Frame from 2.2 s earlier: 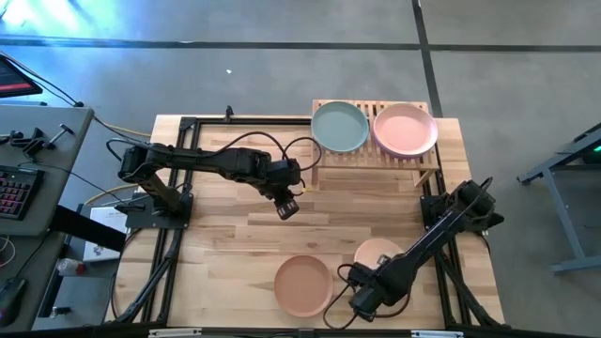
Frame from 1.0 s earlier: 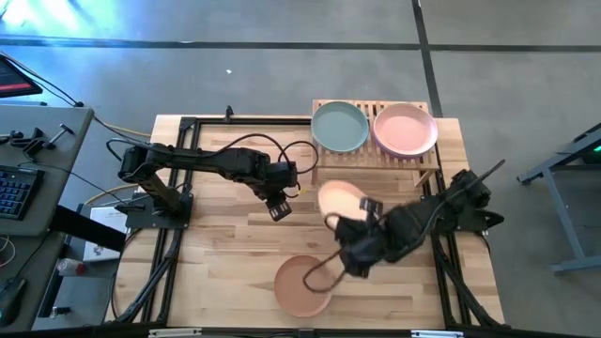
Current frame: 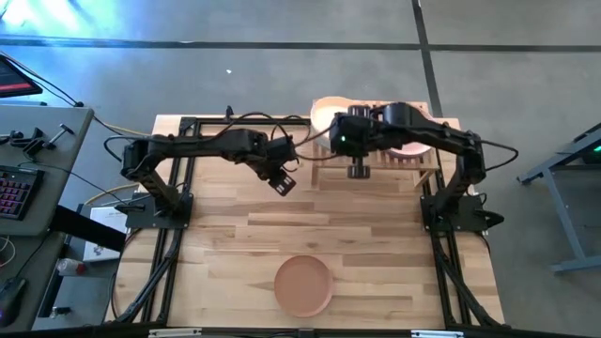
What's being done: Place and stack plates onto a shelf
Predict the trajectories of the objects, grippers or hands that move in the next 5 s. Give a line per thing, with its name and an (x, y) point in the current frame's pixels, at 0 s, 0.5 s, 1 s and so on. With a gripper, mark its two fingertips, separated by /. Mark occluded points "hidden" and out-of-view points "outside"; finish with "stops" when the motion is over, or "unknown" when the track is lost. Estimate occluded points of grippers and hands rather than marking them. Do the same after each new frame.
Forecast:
robot's left gripper: (276, 178)/(280, 182) (275, 172)/(279, 175) (275, 172)/(279, 175) (275, 172)/(280, 175) (275, 171)/(280, 175) (275, 172)/(280, 175) (275, 172)/(280, 175) (275, 172)/(280, 175) (275, 171)/(280, 174) (277, 177)/(281, 180) (278, 204)/(282, 208)
robot's right gripper: (346, 146)/(346, 146) (348, 141)/(348, 141) (344, 149)/(344, 149) (346, 144)/(346, 143) (348, 142)/(349, 134) (343, 133)/(344, 126) (343, 134)/(344, 127) (340, 136)/(342, 129) (339, 135)/(340, 129) (344, 128)/(346, 121) (344, 127)/(347, 121)

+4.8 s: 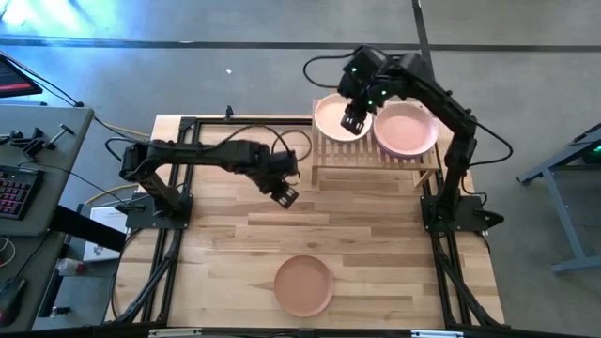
terracotta plate: (303, 285) (303, 285) (303, 285) (303, 285) (303, 285) (299, 280) (292, 249) (294, 205) (300, 184) (310, 163) (313, 159)
robot's left gripper: (278, 192)/(282, 195) (280, 224)/(285, 229) (283, 248)/(287, 253) (285, 258)/(288, 263) (286, 260)/(289, 264) (286, 262)/(286, 262) (271, 225)/(271, 225) (268, 181)/(268, 181) (277, 165)/(277, 165) (284, 141)/(284, 141) (291, 137)/(291, 138)
robot's right gripper: (345, 117)/(349, 110) (338, 148)/(341, 142) (336, 187)/(339, 180) (339, 206)/(342, 198) (339, 209)/(342, 201) (339, 209)/(342, 201) (337, 197)/(341, 190) (334, 174)/(339, 167) (336, 149)/(342, 143) stops

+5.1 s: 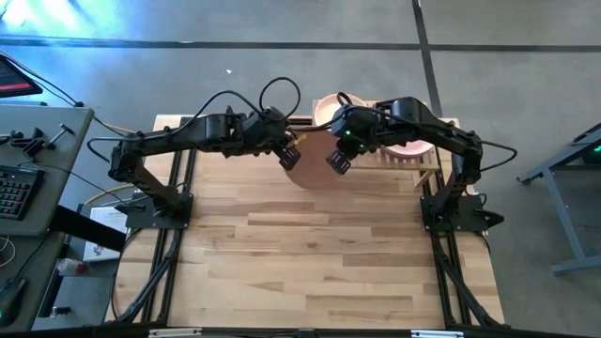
terracotta plate: (313, 159) (314, 159) (315, 161) (318, 160) (328, 144) (339, 110) (341, 107) (342, 112) (342, 113) stops
robot's left gripper: (291, 138)/(291, 138) (290, 138)/(290, 138) (292, 138)/(296, 142) (290, 131)/(294, 135) (280, 121)/(284, 125) (277, 125)/(281, 129) (277, 125)/(281, 129) (277, 125)/(281, 129) (275, 126)/(279, 130) (272, 126)/(276, 130) (236, 140)/(239, 144)
robot's right gripper: (338, 147)/(340, 144) (338, 145)/(338, 145) (337, 145)/(337, 145) (338, 141)/(338, 141) (347, 120)/(347, 120) (360, 92)/(360, 92) (362, 92)/(362, 92) (362, 95)/(362, 95) (360, 98)/(362, 97) (357, 92)/(362, 91) (348, 94)/(351, 90)

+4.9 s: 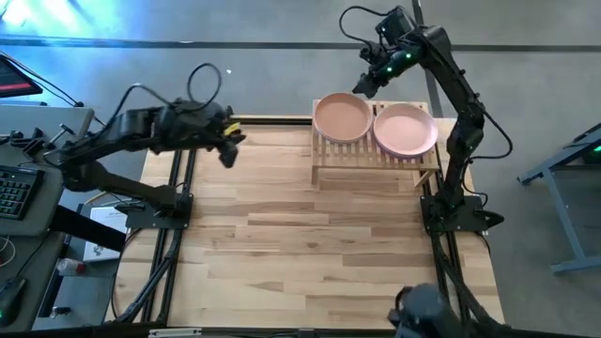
robot's left gripper: (243, 132)/(246, 136) (224, 160)/(227, 163) (217, 169)/(217, 174) (222, 185)/(221, 191) (230, 197)/(229, 202) (235, 207)/(233, 212) stops
robot's right gripper: (353, 92)/(357, 88) (321, 120)/(324, 114) (305, 170)/(307, 162) (283, 213)/(285, 204) (280, 211)/(282, 202) (282, 210)/(283, 201) (312, 198)/(313, 189) (349, 192)/(350, 183) (368, 200)/(368, 193) (379, 201)/(378, 194) (380, 206)/(379, 198)

